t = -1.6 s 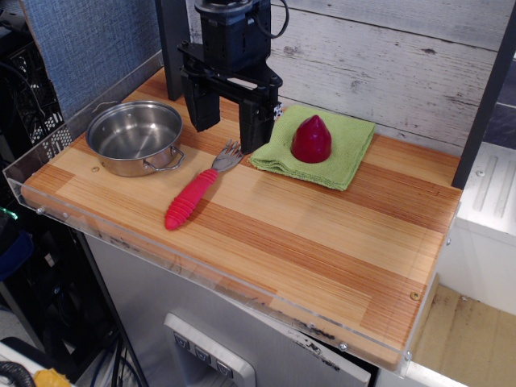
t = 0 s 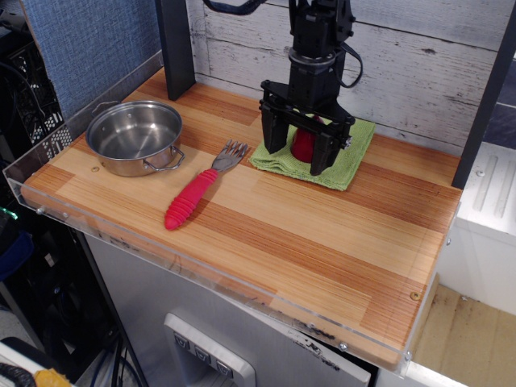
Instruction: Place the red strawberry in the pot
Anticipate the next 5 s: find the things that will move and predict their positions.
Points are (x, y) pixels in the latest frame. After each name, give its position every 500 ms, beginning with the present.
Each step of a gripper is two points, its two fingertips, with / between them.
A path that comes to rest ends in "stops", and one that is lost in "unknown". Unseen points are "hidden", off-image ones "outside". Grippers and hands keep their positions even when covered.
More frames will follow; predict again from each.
red strawberry: (311, 140) (311, 140) (310, 140) (287, 134) (249, 124) (206, 115) (139, 115) (121, 127) (116, 125) (127, 135) (134, 142)
black robot gripper: (275, 150)/(318, 172) (283, 139)/(327, 160) (286, 135)/(327, 153) (264, 134)/(301, 150) (225, 124)/(262, 139) (181, 117)/(218, 130) (113, 118)/(150, 131) (95, 129)/(132, 141) (91, 127)/(127, 139) (103, 138)/(138, 149) (109, 142)/(150, 154)

